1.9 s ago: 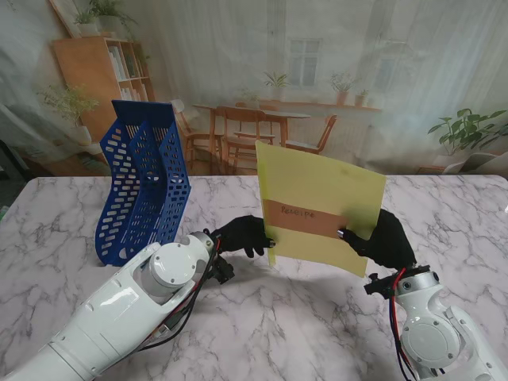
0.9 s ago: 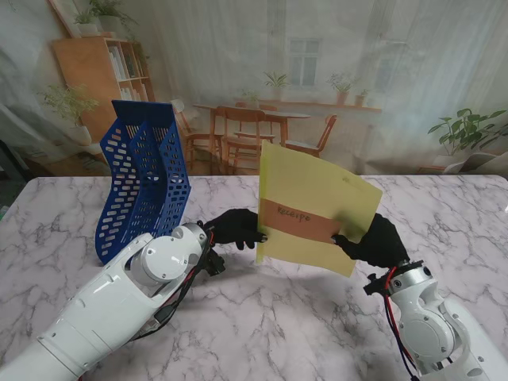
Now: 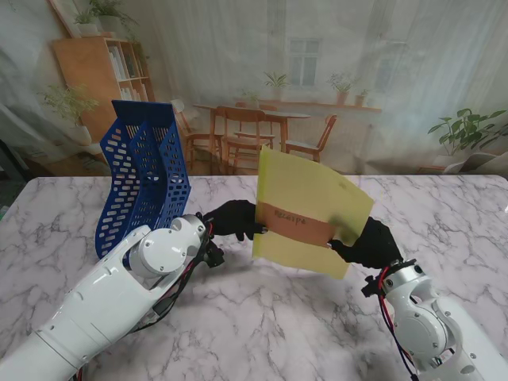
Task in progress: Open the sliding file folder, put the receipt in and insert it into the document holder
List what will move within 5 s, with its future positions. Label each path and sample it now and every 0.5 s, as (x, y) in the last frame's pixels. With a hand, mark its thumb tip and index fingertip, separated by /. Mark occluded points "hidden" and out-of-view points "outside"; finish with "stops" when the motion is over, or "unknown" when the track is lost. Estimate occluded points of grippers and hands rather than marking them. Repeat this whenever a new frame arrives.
yellow file folder: (308, 214) (311, 221) (311, 222) (312, 221) (312, 216) (312, 212) (310, 212) (306, 207) (290, 186) (268, 158) (209, 130)
left robot hand: (265, 230)/(269, 213) (275, 232)/(274, 210) (279, 228)/(277, 196) (282, 227)/(280, 197) (283, 226)/(280, 203) (284, 227)/(277, 211) (287, 228)/(276, 221) (286, 217)/(279, 234) (270, 201)/(264, 217) (249, 180)/(242, 195) (192, 158)/(177, 170)
right robot hand: (329, 243)/(337, 222) (327, 244)/(338, 225) (326, 242)/(338, 225) (326, 239)/(337, 224) (327, 233)/(338, 216) (329, 228)/(340, 210) (328, 226)/(339, 210) (325, 226)/(335, 210) (331, 221)/(342, 192) (337, 216)/(349, 178) (335, 216)/(346, 181)

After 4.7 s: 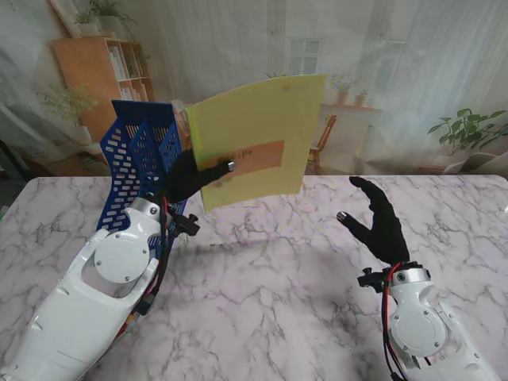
yellow file folder: (254, 141) (180, 124) (106, 107) (87, 107) (92, 103) (105, 111) (115, 122) (122, 130) (130, 135) (137, 137) (141, 146)
left robot hand: (233, 165)/(224, 180) (164, 153)/(146, 163) (95, 141)/(69, 145) (80, 144)/(56, 146) (89, 142)/(68, 145) (107, 149)/(85, 151) (120, 153)/(102, 154) (125, 158)/(108, 159) (131, 160)/(114, 161) (136, 157)/(119, 160) (139, 162)/(122, 166)
right robot hand: (339, 214)/(350, 179) (333, 216)/(344, 182) (327, 218)/(338, 185) (326, 219)/(337, 187) stops

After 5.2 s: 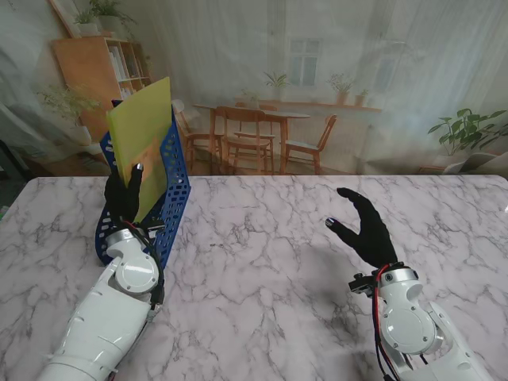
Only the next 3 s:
yellow file folder: (143, 149) (148, 165) (151, 179) (156, 181) stops
left robot hand: (140, 165)/(123, 169) (142, 157)/(128, 147) (142, 144)/(129, 119) (146, 110)/(144, 87) (223, 153)/(234, 138) (245, 226)/(251, 220) (231, 229)/(233, 222)
right robot hand: (327, 221)/(337, 190) (327, 221)/(337, 190) (327, 221)/(337, 190) (326, 221)/(337, 189) (320, 224)/(326, 193) (297, 233)/(296, 206) (290, 231)/(289, 207)

